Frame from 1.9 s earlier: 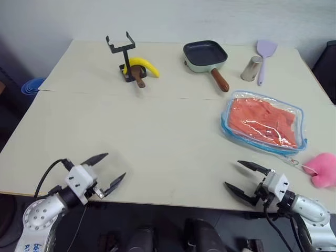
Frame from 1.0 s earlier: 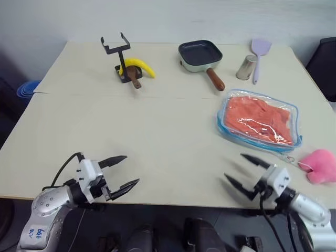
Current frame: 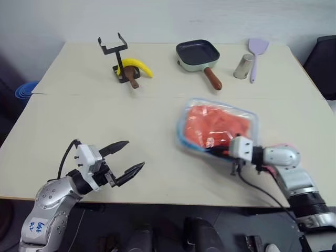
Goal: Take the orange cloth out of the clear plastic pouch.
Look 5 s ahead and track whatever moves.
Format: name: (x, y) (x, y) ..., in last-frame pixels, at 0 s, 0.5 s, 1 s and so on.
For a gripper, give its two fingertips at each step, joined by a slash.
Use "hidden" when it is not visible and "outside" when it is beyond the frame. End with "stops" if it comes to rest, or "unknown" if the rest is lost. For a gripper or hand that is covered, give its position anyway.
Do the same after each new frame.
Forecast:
clear plastic pouch with blue trim: (218, 129) (199, 122) (196, 122) (199, 123) (196, 125) (193, 125) (194, 125) (195, 124) (194, 121) (195, 121) (198, 122)
orange cloth: (216, 127) (198, 121) (195, 121) (198, 122) (195, 125) (192, 125) (193, 125) (193, 124) (194, 121) (195, 120) (197, 121)
pink plush keychain: (281, 160) (260, 160) (255, 161) (262, 166) (217, 167) (193, 169) (190, 171) (189, 171) (170, 156) (150, 143) (143, 136)
left gripper: (129, 141)/(145, 162) (131, 142)/(146, 164) (135, 145)/(149, 166) (139, 145)/(152, 167) (151, 149)/(160, 175) (154, 151)/(163, 177) (177, 155)/(184, 180) (187, 160)/(192, 173) (168, 150)/(171, 155) (151, 137)/(153, 143) (150, 130)/(152, 144)
right gripper: (207, 149)/(206, 151) (185, 136)/(184, 148) (233, 140)/(227, 160) (260, 157)/(256, 171) (219, 163)/(217, 171) (195, 154)/(192, 175) (230, 136)/(229, 162) (213, 135)/(214, 156) (218, 139)/(218, 148) (221, 143)/(221, 150) (224, 148)/(223, 164)

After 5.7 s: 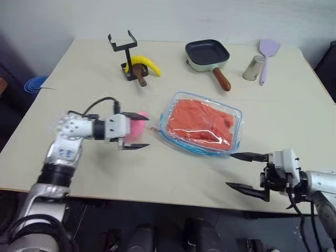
clear plastic pouch with blue trim: (202, 124) (201, 123) (204, 121) (204, 120) (209, 120) (213, 120) (212, 119) stops
orange cloth: (201, 123) (200, 122) (203, 120) (203, 120) (208, 120) stops
pink plush keychain: (133, 127) (145, 137) (146, 136) (146, 134) (154, 129) (159, 126) (158, 126) (156, 124) (155, 123) stops
left gripper: (150, 119)/(150, 144) (176, 122)/(174, 137) (178, 124)/(177, 127) (179, 126)/(178, 129) (181, 121)/(180, 129) (183, 120)/(182, 126) (184, 123)/(183, 126) (186, 123)/(185, 129) (188, 117)/(185, 133) (193, 127)/(192, 130) (195, 125)/(194, 128)
right gripper: (229, 155)/(226, 183) (226, 157)/(218, 183) (221, 158)/(213, 183) (204, 149)/(193, 173) (222, 153)/(210, 177) (234, 155)/(219, 178) (231, 153)/(217, 176) (227, 152)/(214, 176) (225, 154)/(212, 178) (227, 156)/(213, 180) (217, 150)/(205, 169)

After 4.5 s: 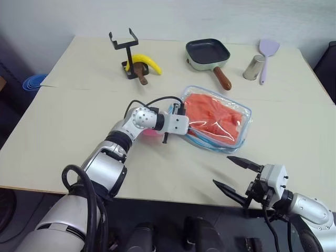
clear plastic pouch with blue trim: (211, 120) (210, 120) (209, 120) (209, 119) (212, 118) (209, 120) (209, 118) (208, 119) (203, 117) (198, 119) (197, 120)
orange cloth: (209, 119) (209, 120) (208, 120) (207, 120) (209, 119) (207, 121) (207, 119) (209, 127) (232, 145) (294, 119) (282, 140)
pink plush keychain: (153, 123) (153, 124) (153, 124) (152, 124) (153, 124) (152, 125) (151, 125) (150, 124) (148, 124) (142, 123) (141, 123)
left gripper: (193, 127)/(192, 130) (195, 125)/(194, 128) (199, 127)/(199, 129) (202, 127)/(202, 130) (202, 125)/(201, 128) (201, 125)/(201, 127) (202, 125)/(201, 128) (201, 124)/(200, 126) (195, 119)/(194, 121) (187, 127)/(187, 129) (179, 133)/(179, 138)
right gripper: (227, 156)/(213, 180) (217, 150)/(205, 169) (206, 142)/(196, 156) (197, 135)/(190, 144) (203, 131)/(196, 137) (205, 130)/(194, 142) (198, 132)/(193, 138) (203, 137)/(200, 140) (219, 157)/(212, 165) outside (285, 147)/(282, 159)

